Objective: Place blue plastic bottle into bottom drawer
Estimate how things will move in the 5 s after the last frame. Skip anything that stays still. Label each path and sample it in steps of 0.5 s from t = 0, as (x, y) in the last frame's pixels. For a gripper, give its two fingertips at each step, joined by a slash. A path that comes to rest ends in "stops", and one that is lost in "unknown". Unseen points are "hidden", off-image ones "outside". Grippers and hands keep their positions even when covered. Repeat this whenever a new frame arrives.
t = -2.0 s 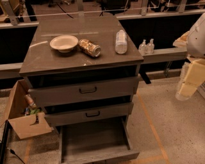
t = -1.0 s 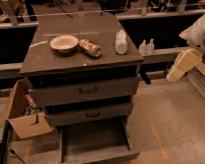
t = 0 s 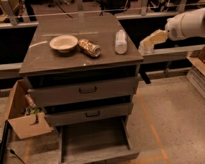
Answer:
robot gripper with yellow fingers: (143, 45)/(142, 43) (130, 43)/(132, 41) (127, 42)/(129, 41) (123, 44)/(125, 41) (119, 45)/(121, 42) (115, 44)/(119, 41) (111, 43)/(116, 40) (108, 42)/(114, 40) (107, 44)/(115, 42) (107, 48)/(120, 45) (110, 49)/(125, 47)

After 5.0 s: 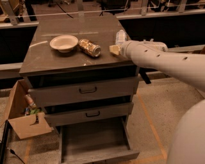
clear plastic bottle with blue label: (121, 42) (119, 42) (122, 43) (131, 49) (133, 52) (132, 62) (146, 70) (151, 89) (155, 108) (141, 125) (128, 126)
robot gripper with yellow fingers: (110, 49)/(125, 47) (111, 49)/(124, 47) (114, 50)/(127, 48) (125, 58)/(138, 56) (127, 61)/(141, 59) (127, 73)/(140, 68) (142, 80)/(154, 73) (149, 101)/(161, 94) (157, 121)/(168, 114) (143, 138)/(155, 130) (129, 138)/(140, 130)

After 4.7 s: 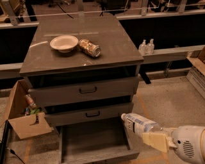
clear plastic bottle with blue label: (141, 125) (121, 126) (99, 127) (90, 132) (87, 133) (88, 134) (91, 136) (92, 136) (94, 138) (94, 139) (94, 140)
robot gripper with yellow fingers: (143, 138)/(155, 130) (122, 138)/(133, 131) (99, 137)/(108, 130) (90, 140)/(97, 133) (86, 141)/(93, 134) (87, 141)/(93, 135) (90, 143)/(96, 135) (93, 142)/(97, 135) (94, 144)/(97, 136) (93, 145)/(96, 137) (91, 146)/(94, 138)

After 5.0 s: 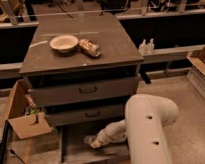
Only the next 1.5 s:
clear plastic bottle with blue label: (94, 140) (94, 143) (95, 146) (96, 148)
robot gripper with yellow fingers: (91, 146)/(94, 138) (98, 142)/(99, 136) (104, 138)/(105, 134) (108, 135)/(108, 132)

